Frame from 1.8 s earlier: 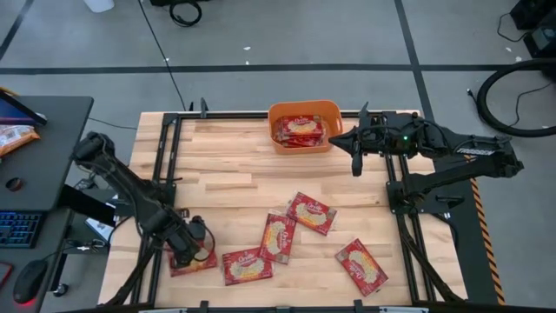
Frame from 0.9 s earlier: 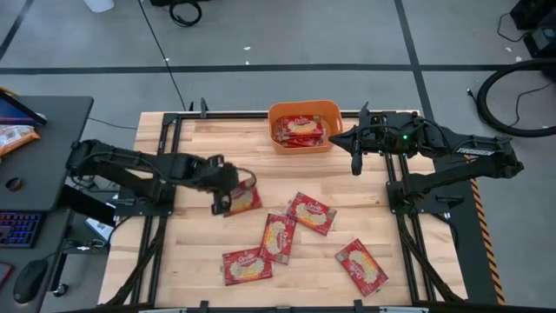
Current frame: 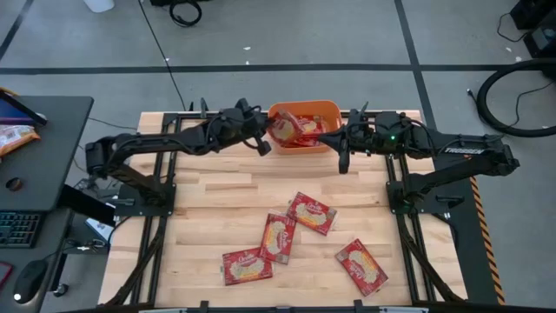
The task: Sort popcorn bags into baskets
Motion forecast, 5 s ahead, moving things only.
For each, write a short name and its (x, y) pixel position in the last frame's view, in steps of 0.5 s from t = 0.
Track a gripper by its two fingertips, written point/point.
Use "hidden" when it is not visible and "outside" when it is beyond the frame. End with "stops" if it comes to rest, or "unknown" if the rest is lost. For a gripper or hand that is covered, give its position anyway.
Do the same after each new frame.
red popcorn bag: (284, 128) (290, 117) (297, 116) (298, 120) (299, 122) stops
robot's left gripper: (274, 119)/(275, 120) (281, 110)/(281, 111) (292, 106)/(292, 107) (292, 110)/(292, 111) (288, 102)/(290, 109) (306, 138)/(308, 145) (276, 196)/(278, 202) (260, 221)/(263, 227) (260, 232)/(265, 235) (262, 236)/(266, 238) (269, 229)/(272, 230)
robot's right gripper: (317, 137)/(317, 136) (318, 131)/(318, 131) (318, 128)/(318, 128) (317, 132)/(318, 131) (317, 133)/(317, 133) (320, 136)/(320, 135) (321, 142)/(321, 141) (320, 145)/(321, 144) stops

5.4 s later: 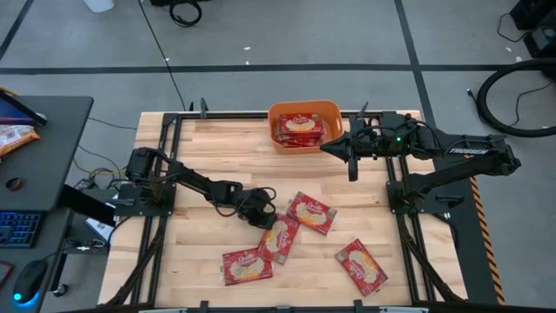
red popcorn bag: (279, 238) (284, 221) (290, 186) (293, 144) (287, 125) (281, 107) (282, 105) (283, 103) (284, 104) (285, 103) (292, 103)
robot's left gripper: (271, 229)/(271, 229) (277, 215)/(277, 215) (285, 180)/(285, 180) (287, 148)/(288, 148) (279, 131)/(279, 131) (275, 115)/(275, 115) (275, 111)/(275, 111) (276, 110)/(276, 110) (277, 111)/(278, 111) (277, 113)/(278, 113) (285, 123)/(290, 123)
robot's right gripper: (320, 148)/(320, 148) (320, 148)/(320, 148) (320, 147)/(320, 147) (320, 145)/(320, 145) (320, 142)/(321, 140) (312, 139)/(317, 131) (310, 124)/(313, 121) (314, 116)/(315, 116) (305, 110)/(304, 111) (304, 111)/(303, 111) (314, 104)/(313, 104)

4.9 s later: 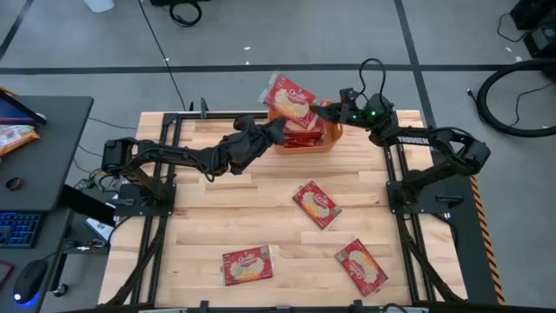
red popcorn bag: (289, 100) (301, 116) (308, 115) (301, 119) stops
red popcorn bag: (248, 265) (248, 265) (248, 265) (248, 265) (248, 265) (248, 265) (248, 265) (248, 265) (248, 265) (257, 246) (272, 215)
robot's left gripper: (281, 118)/(286, 118) (280, 152)/(285, 154) (279, 154)/(284, 157) (282, 160)/(285, 165) (281, 168)/(284, 173) (261, 204)/(264, 210) (258, 241)/(260, 247) (243, 247)/(247, 259) (245, 251)/(248, 263) (245, 256)/(245, 260) (252, 236)/(253, 237)
robot's right gripper: (310, 106)/(310, 106) (317, 116)/(317, 116) (317, 114)/(317, 114) (314, 116)/(316, 116) (321, 114)/(325, 113) (315, 122)/(317, 118) (313, 154)/(314, 150) (310, 161)/(311, 156) stops

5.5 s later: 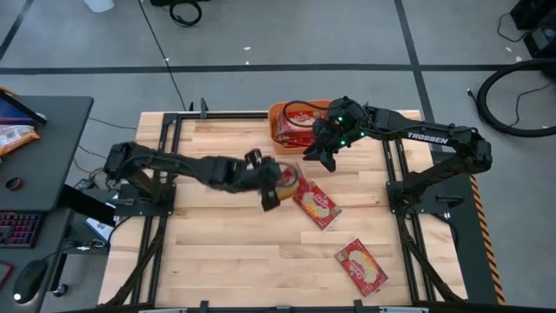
red popcorn bag: (287, 183) (289, 164) (292, 158) (295, 153) (298, 150) (298, 148) (298, 146) (298, 131) (298, 113) stops
robot's left gripper: (278, 178)/(278, 179) (278, 158)/(278, 159) (279, 157)/(279, 158) (285, 147)/(286, 148) (285, 142)/(286, 143) (287, 141)/(288, 142) (282, 138)/(288, 146) (257, 132)/(264, 139) (273, 145)/(278, 153) (286, 157)/(290, 166) (285, 161)/(288, 171)
robot's right gripper: (303, 160)/(304, 155) (300, 158)/(300, 154) (304, 141)/(305, 135) (306, 143)/(306, 137) (307, 147)/(306, 143) (307, 145)/(307, 144) (307, 142)/(307, 142) (306, 127)/(306, 126) (308, 109)/(308, 109) (309, 112)/(310, 111) (318, 108)/(320, 108)

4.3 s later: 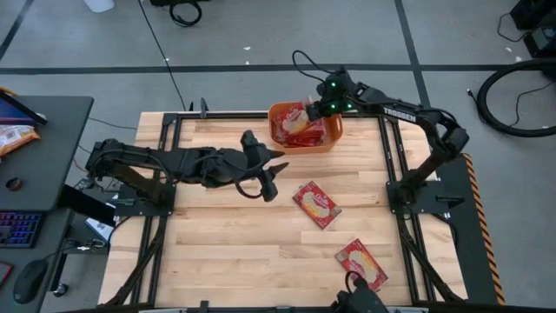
red popcorn bag: (317, 205) (317, 205) (317, 205) (317, 205) (317, 205) (317, 205) (317, 205) (317, 205) (313, 192) (308, 154) (299, 126)
robot's left gripper: (285, 153)/(289, 162) (285, 161)/(289, 170) (285, 162)/(288, 171) (285, 167)/(289, 175) (303, 182)/(307, 190) (305, 191)/(306, 201) (303, 198)/(299, 209) (301, 194)/(296, 204) (296, 192)/(296, 192) (290, 158)/(290, 158) (275, 129)/(275, 129)
robot's right gripper: (307, 113)/(307, 113) (317, 105)/(318, 105) (318, 113)/(321, 112) (323, 113)/(327, 111) (326, 134)/(328, 131) (333, 127)/(336, 125) (333, 134)/(336, 131) (332, 134)/(335, 131) (332, 135)/(334, 132) (332, 133)/(335, 131) (325, 113)/(328, 112)

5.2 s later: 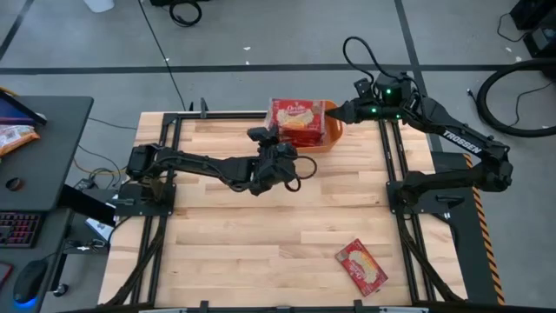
red popcorn bag: (296, 115) (297, 105) (296, 102) (295, 102) (299, 101) (299, 107) (299, 115) (303, 118) (307, 119) stops
robot's left gripper: (276, 124)/(276, 125) (280, 117)/(280, 117) (280, 116)/(280, 117) (284, 118)/(287, 120) (277, 125)/(286, 132) (279, 153)/(283, 159) (257, 149)/(260, 153) (260, 152)/(262, 156) (263, 151)/(265, 154) (266, 148)/(269, 151) (270, 167)/(272, 170)
robot's right gripper: (325, 113)/(328, 113) (317, 109)/(320, 110) (307, 109)/(309, 109) (308, 106)/(309, 106) (312, 102)/(313, 102) (306, 114)/(308, 113) (312, 114)/(314, 114) (322, 116)/(328, 114) (321, 115)/(326, 112) (315, 162)/(315, 155) (337, 219)/(337, 211)

